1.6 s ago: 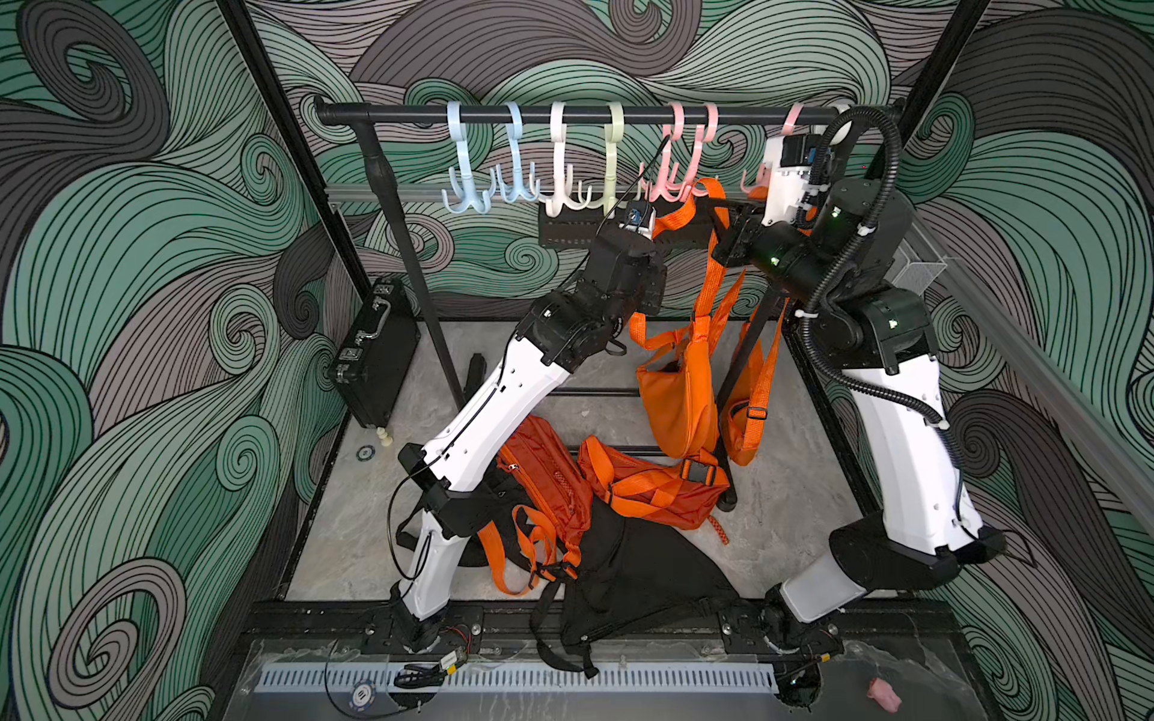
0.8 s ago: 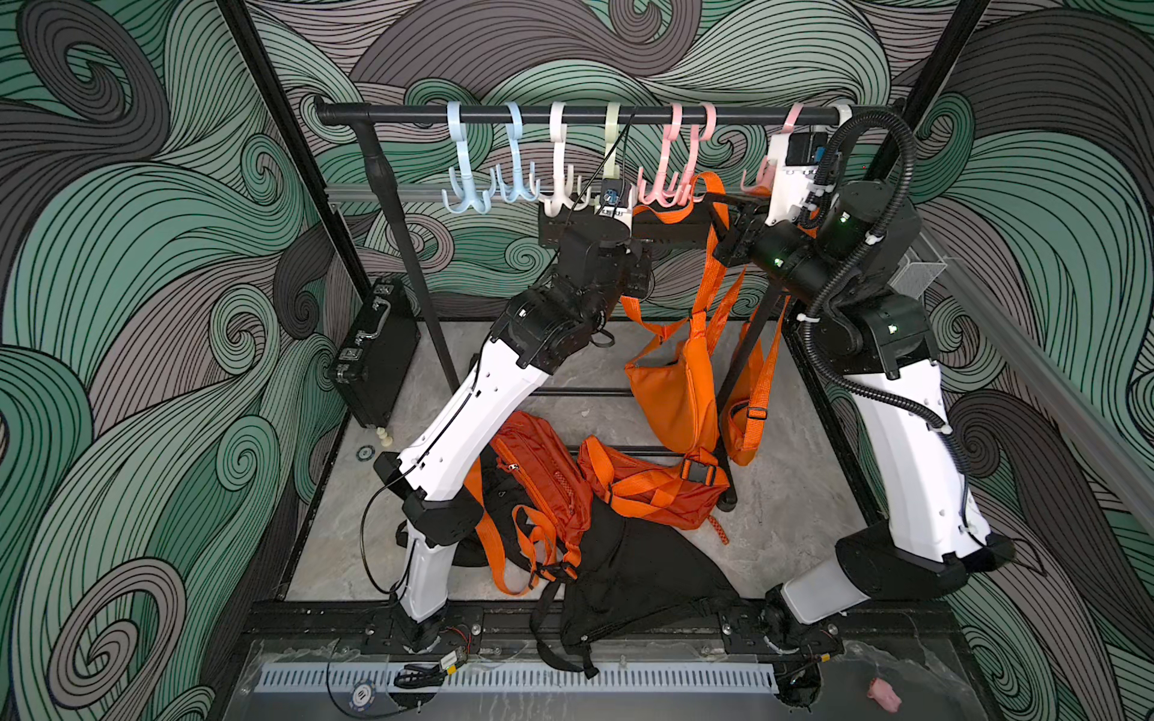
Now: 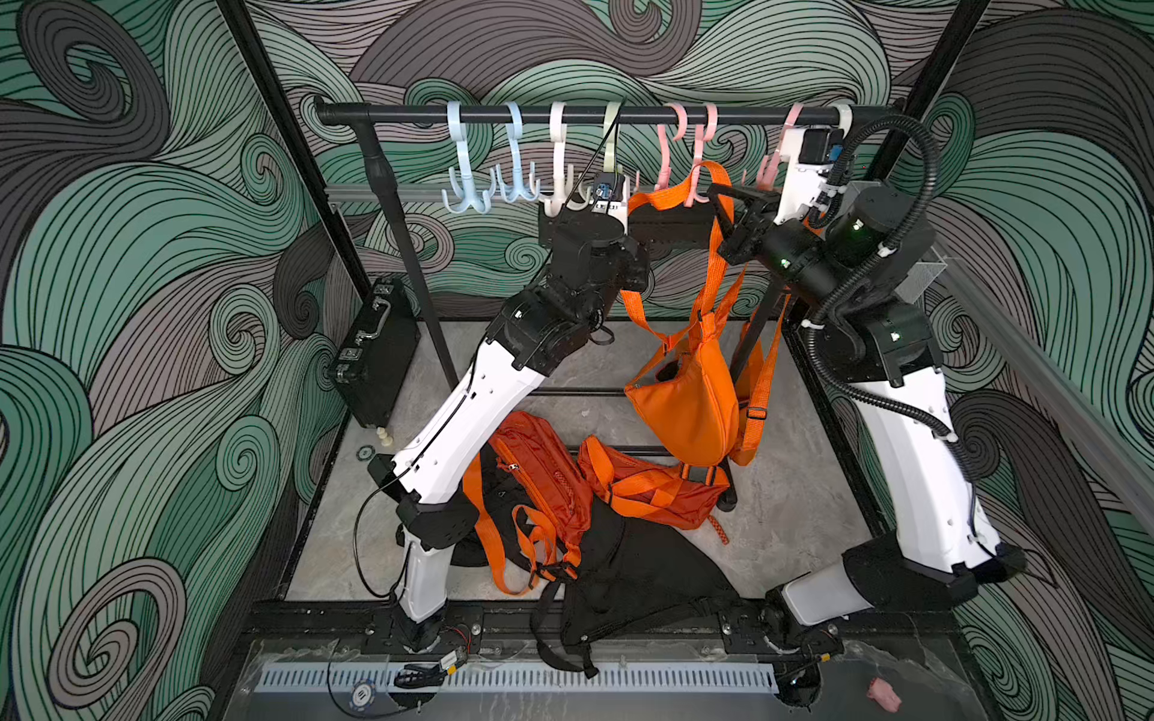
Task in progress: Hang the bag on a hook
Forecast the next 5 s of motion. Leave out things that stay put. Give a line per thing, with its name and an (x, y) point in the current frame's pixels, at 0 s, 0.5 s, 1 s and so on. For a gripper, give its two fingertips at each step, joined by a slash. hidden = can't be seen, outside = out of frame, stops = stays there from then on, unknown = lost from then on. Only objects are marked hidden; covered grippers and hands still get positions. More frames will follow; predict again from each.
bright orange sling bag: (687, 370) (683, 374) (679, 379) (681, 379) (686, 380) (676, 385) (663, 390) (650, 395) stops
red-orange waist bag: (653, 488) (653, 488) (653, 488) (653, 488) (653, 488) (650, 496) (647, 505) (644, 514) stops
pink hook: (667, 160) (665, 162) (663, 163) (668, 162) (670, 162) (635, 176) (590, 193) (545, 209) (546, 210) (548, 208) (530, 210)
pink hook: (698, 162) (698, 161) (698, 159) (716, 157) (740, 158) (725, 167) (700, 177) (676, 187) stops
pale green hook: (609, 164) (610, 166) (611, 167) (611, 168) (611, 168) (586, 178) (554, 191) (522, 205) (515, 210) stops
white hook: (561, 171) (561, 171) (561, 171) (561, 171) (561, 171) (542, 182) (520, 195) (497, 208) (486, 215) (479, 216) (471, 217)
robot's left gripper: (629, 230)/(629, 230) (635, 250)/(635, 250) (641, 254)/(641, 254) (654, 272)/(654, 272) (647, 271)/(674, 277) (584, 328)/(634, 348) (503, 361)/(556, 374) (529, 355)/(578, 373) (538, 312)/(591, 332) (544, 335)/(596, 361) (520, 323)/(577, 346)
robot's right gripper: (712, 187)/(712, 187) (697, 207)/(698, 207) (699, 227)/(699, 227) (722, 230)/(722, 230) (752, 235)/(752, 235) (762, 253)/(794, 252) (663, 398)/(697, 381) (650, 368)/(685, 350) (645, 368)/(677, 347) (641, 372)/(673, 350) (636, 379)/(666, 356)

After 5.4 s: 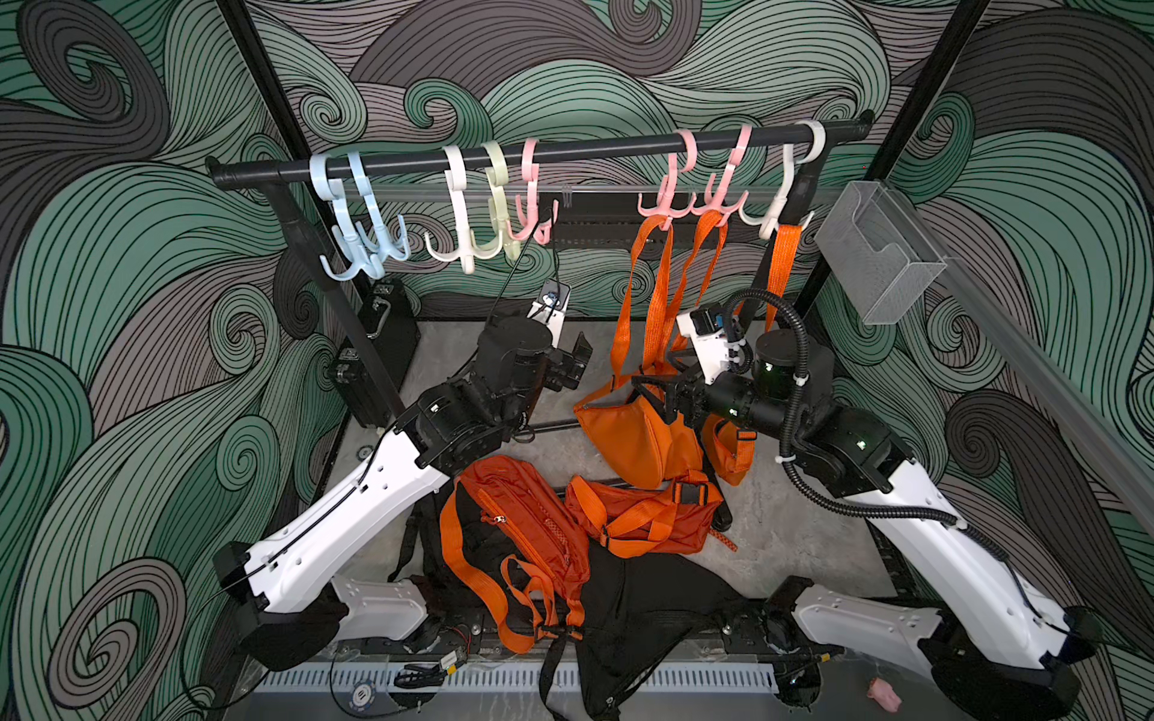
red-orange waist bag: (644, 516) (644, 516) (644, 516) (642, 515) (634, 514) (627, 513) (620, 512) stops
robot's left gripper: (521, 311)/(578, 333) (517, 372)/(566, 404) (509, 399)/(553, 432) (511, 399)/(554, 432) (522, 404)/(562, 441) (540, 399)/(581, 449) (590, 433)/(622, 484) (599, 434)/(629, 477) (612, 443)/(636, 481) (627, 448)/(646, 478) (615, 457)/(615, 457)
robot's right gripper: (633, 381)/(664, 358) (619, 440)/(646, 412) (604, 550)/(620, 519) (614, 530)/(618, 525) (617, 505)/(617, 505) (628, 465)/(628, 464) (619, 464)/(620, 463) (622, 474)/(622, 474) (622, 473)/(622, 472) (616, 477)/(616, 477) (632, 465)/(632, 465)

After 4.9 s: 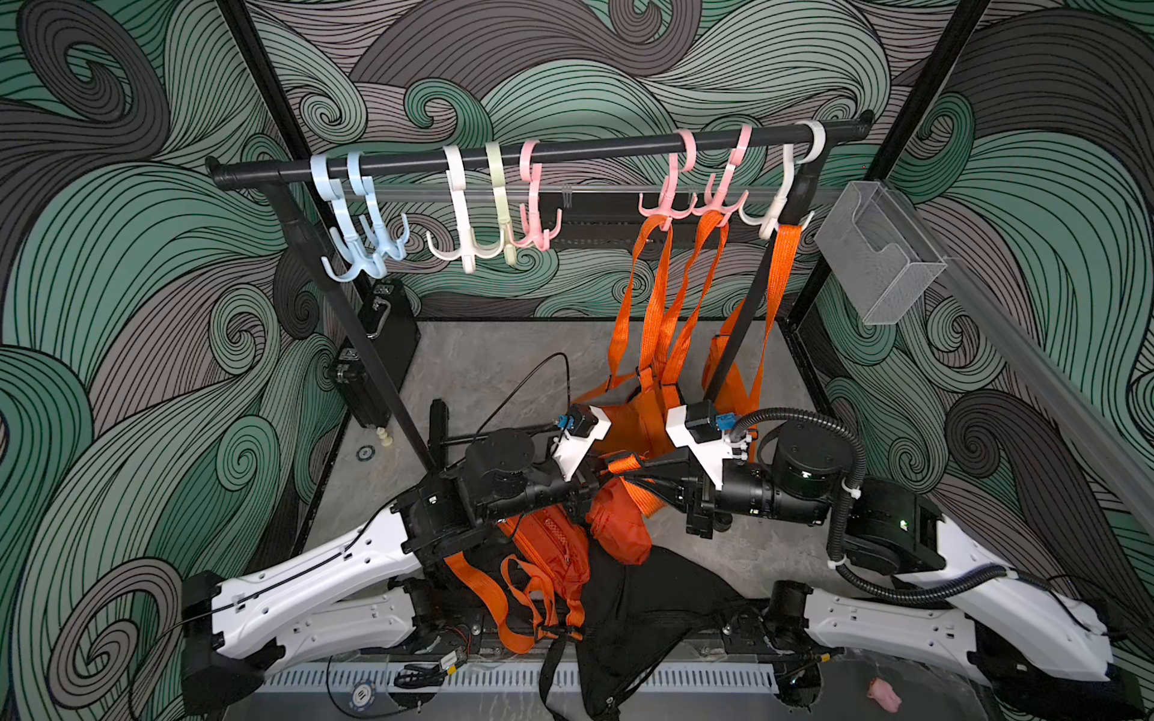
red-orange waist bag: (617, 512) (587, 507) (558, 507) (541, 507) (537, 507) (536, 507) (552, 500) (579, 488) (572, 484) (565, 477) (559, 470)
robot's left gripper: (626, 459)/(626, 459) (575, 462)/(575, 462) (521, 451)/(521, 451) (495, 450)/(495, 450) (490, 452)/(490, 452) (486, 453)/(486, 453) (467, 442)/(502, 472) (491, 433)/(525, 487) (532, 389)/(572, 448) (553, 383)/(587, 423) (547, 389)/(549, 391)
robot's right gripper: (625, 472)/(625, 472) (634, 459)/(635, 456) (596, 485)/(607, 465) (582, 525)/(592, 497) (562, 499)/(577, 468) (567, 480)/(568, 478) (602, 424)/(602, 424) (606, 358)/(606, 358) (594, 355)/(594, 355) (577, 354)/(578, 353) (588, 354)/(588, 354)

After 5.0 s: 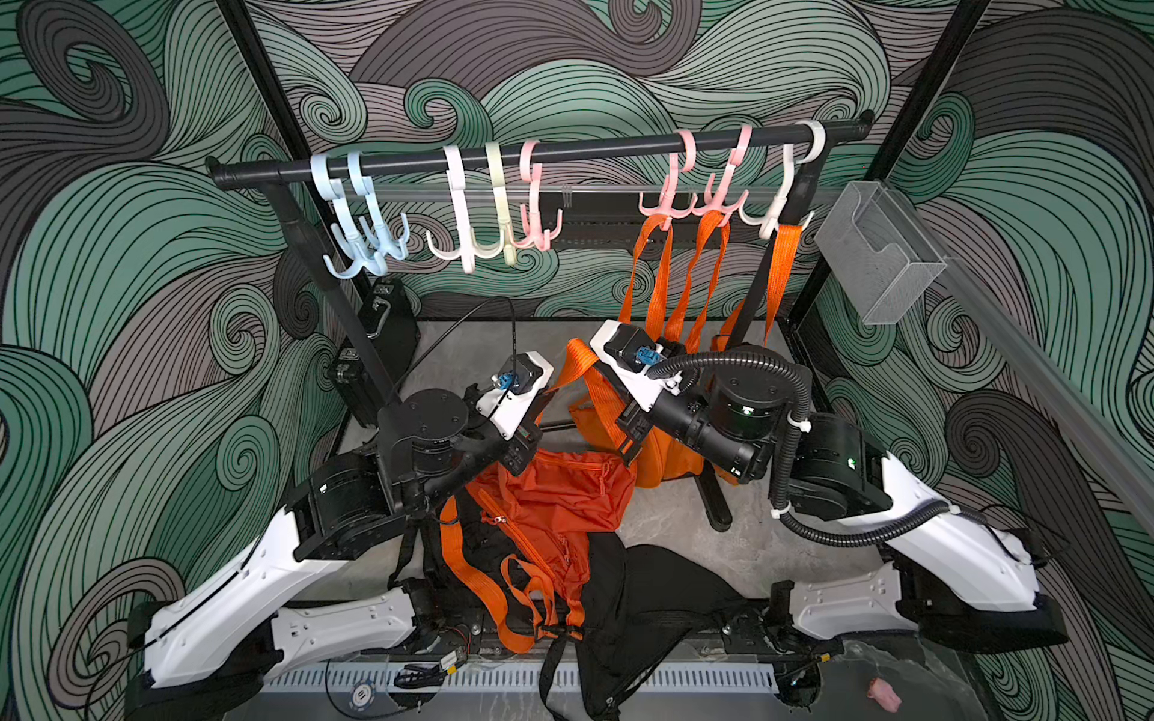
red-orange waist bag: (559, 470) (537, 440) (548, 399) (541, 382) (535, 382) (536, 382) (537, 383) (533, 386) (530, 386) (521, 370) (510, 366)
pink hook: (536, 209) (536, 209) (536, 209) (536, 209) (532, 206) (527, 202) (523, 198) (520, 199) (514, 204) (499, 204) (490, 202)
pale green hook: (501, 211) (501, 211) (501, 211) (501, 211) (499, 210) (494, 207) (490, 205) (489, 206) (481, 207) (462, 207) (458, 207)
white hook: (462, 218) (462, 218) (462, 218) (462, 218) (460, 218) (458, 217) (456, 216) (453, 216) (435, 216) (427, 216) (420, 216)
robot's left gripper: (547, 389)/(549, 391) (510, 323)/(511, 323) (508, 269)/(509, 269) (501, 262)/(502, 262) (513, 276)/(514, 276) (505, 266)/(505, 266) (495, 260)/(496, 260) (501, 277)/(502, 277) (490, 261)/(490, 262) (481, 256)/(482, 256) (463, 247)/(464, 247)
robot's right gripper: (588, 354)/(588, 354) (575, 286)/(575, 286) (578, 229)/(579, 229) (572, 228)/(572, 228) (575, 248)/(575, 248) (571, 245)/(571, 245) (560, 246)/(560, 246) (557, 256)/(557, 256) (559, 237)/(559, 237) (545, 218)/(545, 217) (532, 208)/(532, 208)

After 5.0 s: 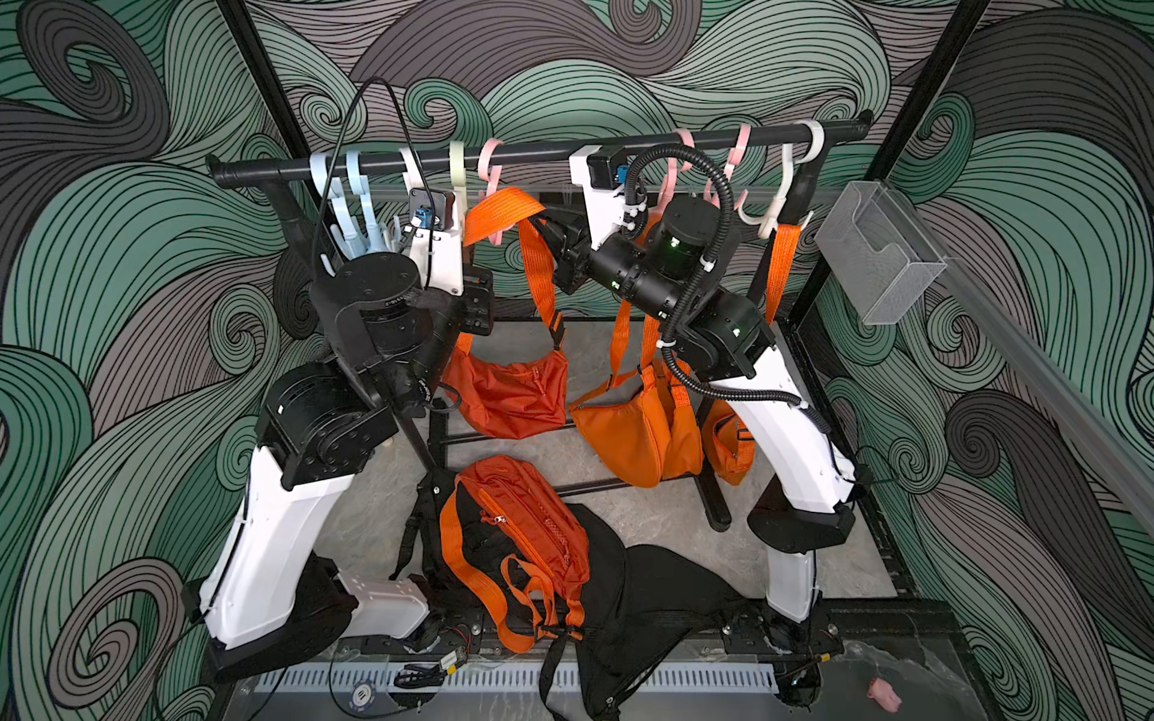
red-orange waist bag: (510, 366) (516, 372) (512, 375) (515, 365) (498, 361) (495, 355) (495, 353) (504, 351) (529, 358) (554, 366) (559, 425)
pink hook: (490, 202) (483, 203) (480, 204) (478, 205) (475, 205) (469, 204) (461, 201) (464, 201) (482, 204) (501, 207) (494, 211)
pale green hook: (458, 207) (438, 207) (437, 209) (438, 209) (440, 209) (435, 209) (429, 209) (431, 210) (437, 212) stops
robot's left gripper: (463, 247)/(464, 247) (472, 263)/(473, 263) (465, 259)/(466, 259) (461, 252)/(462, 252) (454, 255)/(455, 255) (438, 248)/(439, 248) (436, 243)/(436, 243) (449, 261)/(450, 261) (487, 268)/(487, 268) (518, 269)/(519, 269) (528, 322)/(529, 322)
robot's right gripper: (532, 208)/(532, 208) (545, 228)/(545, 228) (537, 217)/(537, 217) (536, 208)/(536, 208) (523, 199)/(524, 199) (512, 195)/(512, 195) (511, 184)/(511, 184) (512, 203)/(513, 203) (558, 213)/(558, 213) (592, 221)/(592, 221) (585, 254)/(585, 254)

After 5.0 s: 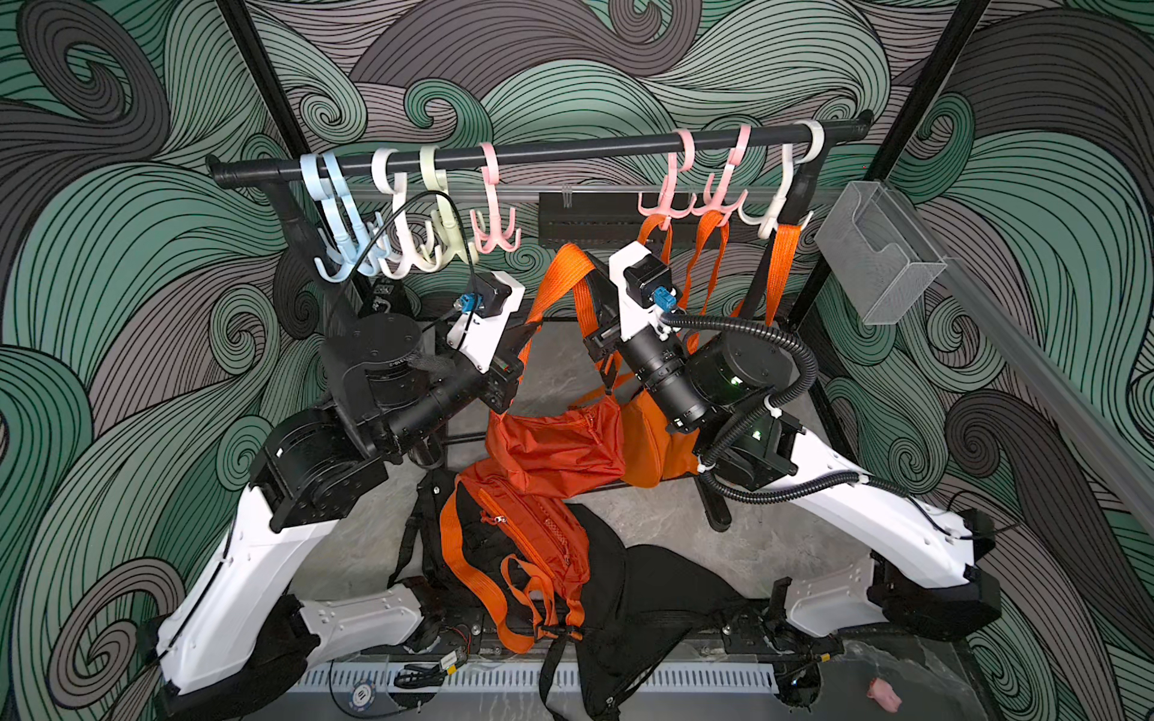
red-orange waist bag: (559, 425) (485, 389) (524, 385) (535, 382) (540, 380) (544, 377) (572, 380) (580, 375) (593, 384) (593, 386) (582, 370)
pink hook: (494, 211) (494, 207) (497, 203) (515, 197) (538, 191) (560, 185) (599, 184) (631, 182) stops
pale green hook: (444, 214) (442, 214) (445, 211) (464, 209) (486, 208) (509, 206) (543, 208) (536, 185) (550, 211) stops
robot's left gripper: (528, 322)/(529, 322) (426, 273)/(427, 273) (458, 275)/(459, 275) (466, 265)/(466, 265) (464, 241)/(464, 242) (510, 258)/(511, 258) (552, 269)/(553, 269) (556, 282)/(576, 289) (547, 292)/(596, 323) (529, 312)/(582, 357) (462, 346)/(522, 380)
robot's right gripper: (585, 254)/(585, 254) (518, 232)/(518, 232) (528, 220)/(528, 220) (540, 218)/(540, 218) (538, 225)/(538, 225) (568, 237)/(568, 237) (608, 239)/(608, 239) (640, 240)/(640, 240) (650, 239)/(650, 238) (640, 245)/(672, 233) (667, 272)/(724, 247)

